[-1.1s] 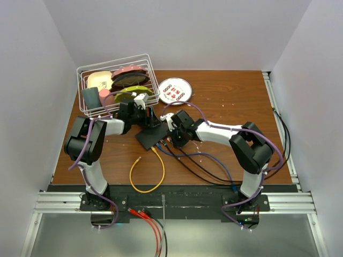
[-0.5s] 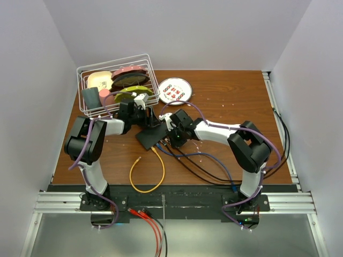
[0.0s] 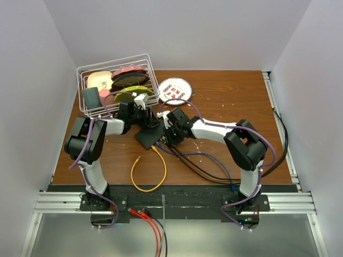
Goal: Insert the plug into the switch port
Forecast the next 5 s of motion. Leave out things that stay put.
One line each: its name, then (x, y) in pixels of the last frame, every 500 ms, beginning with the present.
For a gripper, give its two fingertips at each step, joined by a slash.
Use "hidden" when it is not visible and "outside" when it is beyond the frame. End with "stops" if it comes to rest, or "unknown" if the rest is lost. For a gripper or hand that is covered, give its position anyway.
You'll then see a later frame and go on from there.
robot's right gripper: (170, 144)/(170, 144) (172, 144)/(172, 144) (173, 143)/(173, 143) (172, 142)/(172, 142) (171, 141)/(171, 141) (170, 141)/(170, 141) (170, 140)/(170, 140) (169, 139)/(169, 139) (169, 138)/(169, 138) (169, 135)/(169, 135) (170, 136)/(172, 136)

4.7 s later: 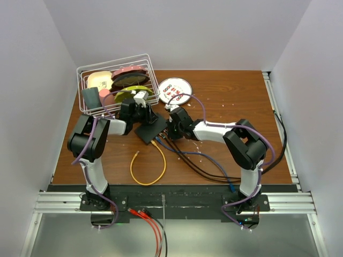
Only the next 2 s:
black network switch: (151, 128) (155, 133) stops
yellow cable: (148, 164) (153, 170) stops
robot's left gripper: (154, 119)/(158, 120) (155, 122)/(162, 123) (142, 121)/(156, 121) (129, 118)/(145, 119) (127, 120)/(144, 121)
robot's right gripper: (169, 135)/(170, 135) (168, 137)/(174, 135) (169, 138)/(185, 133) (184, 130)/(201, 124) (187, 137)/(204, 131)

